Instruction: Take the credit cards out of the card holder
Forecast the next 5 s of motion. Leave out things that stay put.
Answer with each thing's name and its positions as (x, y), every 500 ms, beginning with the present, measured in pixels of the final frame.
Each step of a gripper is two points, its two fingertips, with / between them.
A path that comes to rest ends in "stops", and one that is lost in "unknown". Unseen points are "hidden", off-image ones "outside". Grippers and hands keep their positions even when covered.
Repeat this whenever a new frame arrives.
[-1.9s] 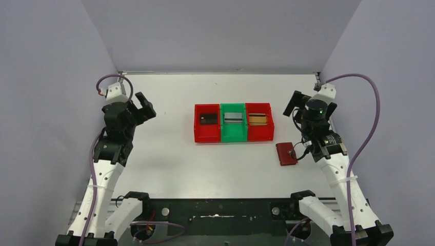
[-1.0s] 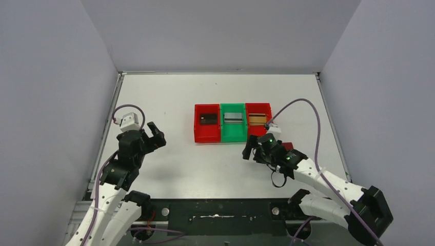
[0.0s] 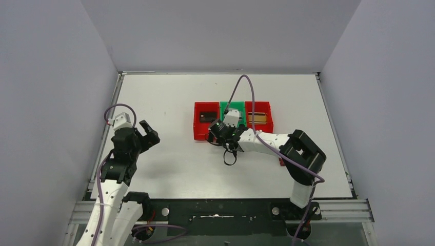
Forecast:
red leather card holder: (286, 154) (286, 154) (286, 154) (283, 153) (275, 154) (267, 155) (257, 157) (231, 162) (230, 162) (228, 163) (223, 165)
robot's left gripper: (137, 142)/(156, 132) (138, 141)/(156, 132) (141, 142)/(159, 133) (141, 142)/(159, 133) (141, 142)/(159, 133) (141, 142)/(159, 133) (142, 142)/(159, 133) (144, 143)/(162, 135) (157, 141)/(171, 137) (196, 157)/(207, 156) (207, 167)/(215, 167)
robot's right gripper: (214, 136)/(234, 139) (220, 132)/(240, 136) (291, 138)/(305, 155) (286, 150)/(295, 158) (272, 156)/(280, 161) (275, 146)/(289, 154) (260, 155)/(269, 158) (225, 157)/(242, 157) (229, 155)/(248, 157) (229, 162)/(237, 164) (227, 166)/(234, 167)

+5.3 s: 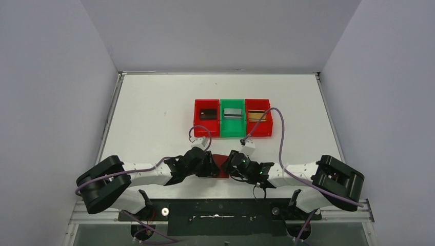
robot's left gripper: (214, 171)/(219, 170) (214, 170)/(217, 169) (211, 170)/(214, 169) (213, 169)/(217, 168) (209, 171)/(213, 170) (201, 172)/(213, 171) (200, 168)/(214, 169) (207, 168)/(221, 172) (208, 166)/(224, 171) stops
robot's right gripper: (222, 166)/(228, 168) (226, 166)/(231, 167) (230, 163)/(242, 164) (224, 169)/(238, 170) (228, 163)/(234, 164) (228, 165)/(230, 166) (226, 167)/(228, 167) (229, 166)/(231, 167) (231, 166)/(232, 167) stops

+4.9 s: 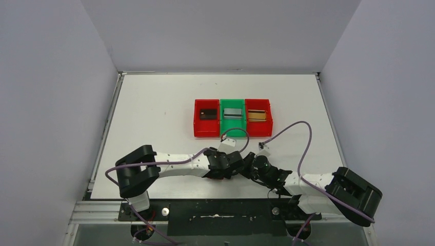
robot's left gripper: (212, 166)/(224, 170) (202, 162)/(213, 164) (206, 163)/(210, 164) (201, 172)/(207, 172) (194, 168)/(202, 167) (201, 165)/(211, 165) (207, 165)/(217, 166) (206, 169)/(217, 169) (209, 168)/(219, 168) (222, 166)/(231, 167) (227, 171)/(235, 172)
robot's right gripper: (232, 165)/(234, 166) (237, 165)/(239, 166) (236, 162)/(238, 163) (222, 154)/(224, 155) (222, 156)/(224, 157) (241, 170)/(243, 171) (243, 169)/(244, 170) (243, 169)/(244, 170) (242, 169)/(244, 170) (241, 168)/(243, 170) (244, 165)/(248, 168)

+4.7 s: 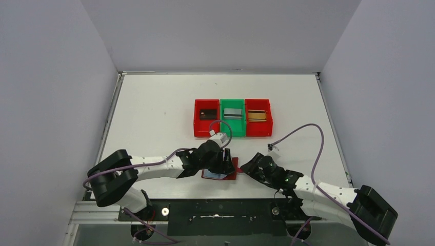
robot's left gripper: (226, 168)/(234, 169) (229, 172)/(234, 173) (228, 174)/(232, 174) (213, 160)/(223, 161) (204, 169)/(214, 169) (207, 166)/(216, 166) (208, 169)/(218, 169) (208, 169)/(217, 169) (217, 169)/(225, 170) (224, 171)/(232, 173) (216, 165)/(227, 166)
robot's right gripper: (241, 167)/(245, 170) (244, 164)/(247, 165) (233, 161)/(235, 162) (233, 165)/(235, 166) (233, 165)/(234, 165) (231, 164)/(232, 165) (231, 165)/(233, 165) (233, 166)/(234, 166) (232, 165)/(234, 166) (236, 166)/(238, 167) (238, 162)/(240, 163)

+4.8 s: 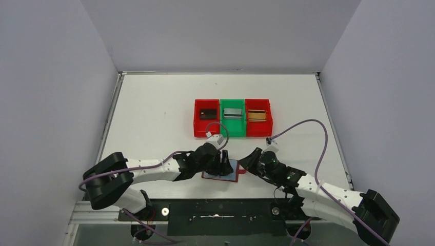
robot's left gripper: (223, 168)/(232, 170) (206, 164)/(217, 164) (206, 168)/(217, 168) (206, 168)/(217, 168) (208, 168)/(219, 168) (211, 165)/(220, 166) (224, 167)/(232, 169) (216, 167)/(224, 168) (201, 161)/(211, 161) (201, 166)/(211, 165) (206, 168)/(217, 168)
robot's right gripper: (238, 162)/(241, 163) (233, 165)/(236, 166) (233, 168)/(235, 168) (232, 167)/(234, 168) (232, 167)/(234, 168) (232, 167)/(234, 168) (232, 167)/(234, 168) (231, 166)/(234, 167) (215, 162)/(219, 163) (222, 162)/(226, 163) (232, 166)/(236, 167)

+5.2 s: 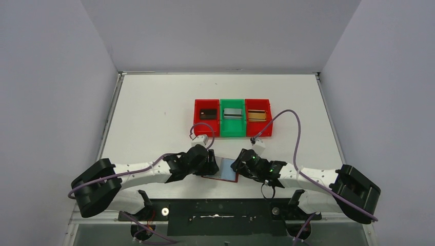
robot's left gripper: (208, 169)/(218, 168) (213, 168)/(223, 168) (218, 167)/(227, 167) (211, 167)/(221, 167) (213, 168)/(223, 168) (218, 166)/(227, 166) (228, 167)/(236, 168) (228, 165)/(236, 166) (203, 164)/(212, 163) (191, 162)/(200, 159) (189, 164)/(198, 162)
robot's right gripper: (232, 166)/(236, 167) (230, 167)/(234, 168) (228, 166)/(232, 168) (229, 166)/(233, 168) (229, 166)/(233, 167) (229, 166)/(233, 167) (236, 164)/(239, 166) (242, 161)/(246, 164) (224, 160)/(231, 162) (217, 164)/(229, 165) (220, 164)/(223, 164)

